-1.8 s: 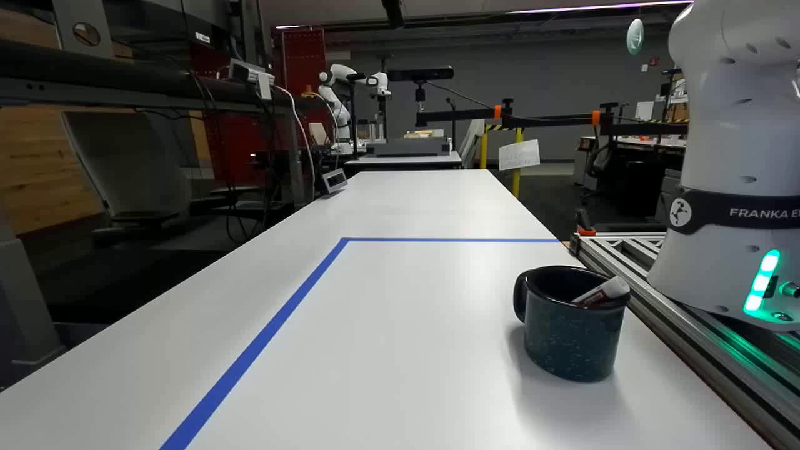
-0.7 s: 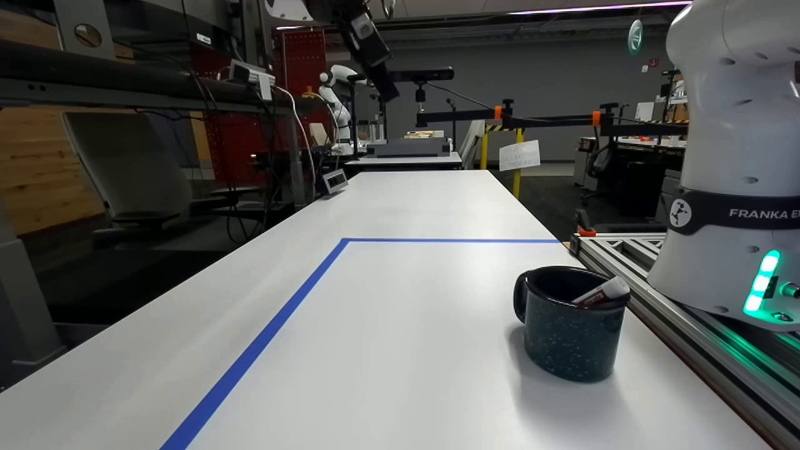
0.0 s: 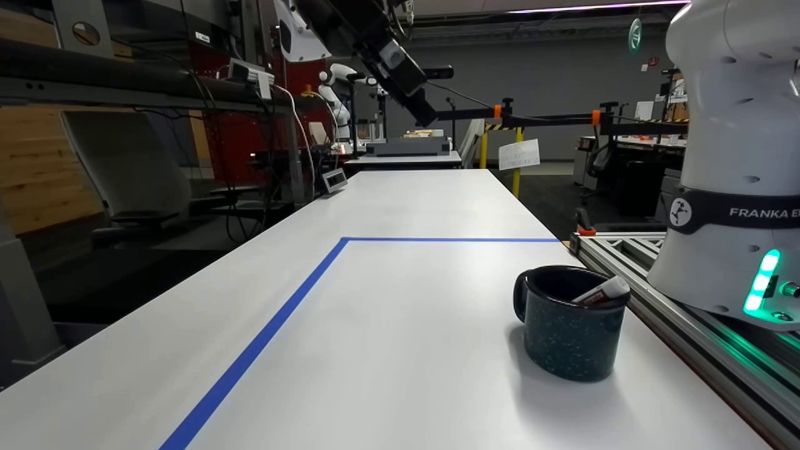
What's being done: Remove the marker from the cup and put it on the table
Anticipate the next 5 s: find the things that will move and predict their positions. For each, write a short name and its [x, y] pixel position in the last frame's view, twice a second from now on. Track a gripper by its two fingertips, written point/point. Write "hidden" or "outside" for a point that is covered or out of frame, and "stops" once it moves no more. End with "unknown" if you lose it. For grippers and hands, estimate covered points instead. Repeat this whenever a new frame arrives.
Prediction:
gripper: [433, 125]/[421, 95] [453, 147]/[438, 132] [508, 176]/[498, 172] [540, 195]/[535, 197] [566, 206]/[569, 215] [566, 227]/[566, 238] [572, 231]/[573, 247] [582, 237]/[585, 261] [571, 268]/[570, 279] [570, 287]/[569, 302] [579, 295]/[579, 310]

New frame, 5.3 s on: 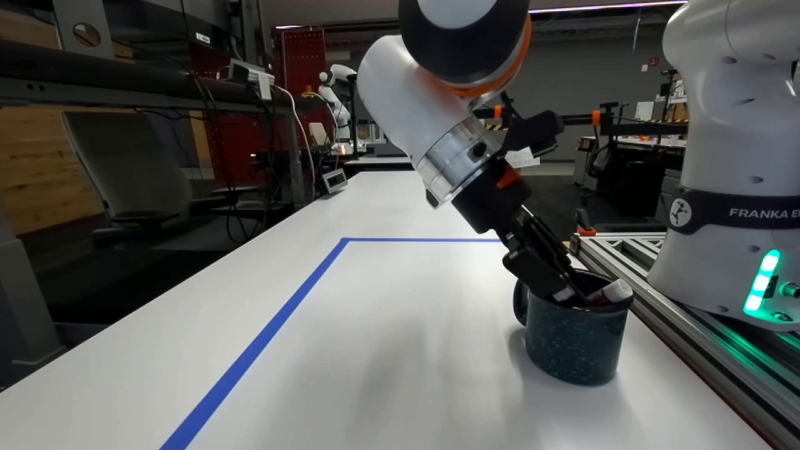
white marker with red-brown cap: [584, 306] [587, 308] [590, 306] [575, 289] [558, 270] [540, 251] [522, 233] [493, 229] [482, 253] [480, 279] [479, 292]
dark teal speckled cup: [574, 325] [576, 327] [578, 329] [559, 330] [550, 330] [544, 331] stops
gripper: [582, 296]/[584, 312] [596, 301]/[598, 315] [603, 303]/[605, 311] [588, 284]/[591, 291] [580, 266]/[583, 270] [564, 250]/[567, 253] [539, 230]/[537, 234] [506, 229]/[499, 232] [495, 255]/[486, 259] [493, 279]/[484, 285] [488, 294]/[479, 301]

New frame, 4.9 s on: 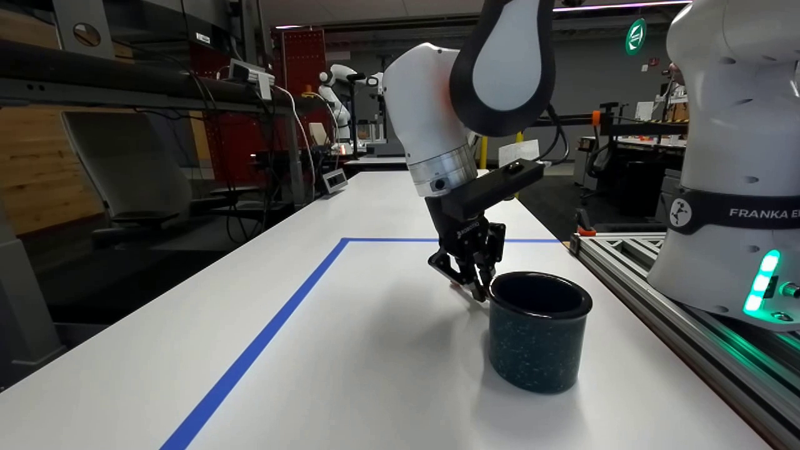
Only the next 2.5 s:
gripper: [489, 292]/[480, 298] [490, 288]/[465, 306] [476, 256]/[447, 287] [464, 217]/[455, 250] [459, 200]/[454, 232] [459, 200]/[454, 232]

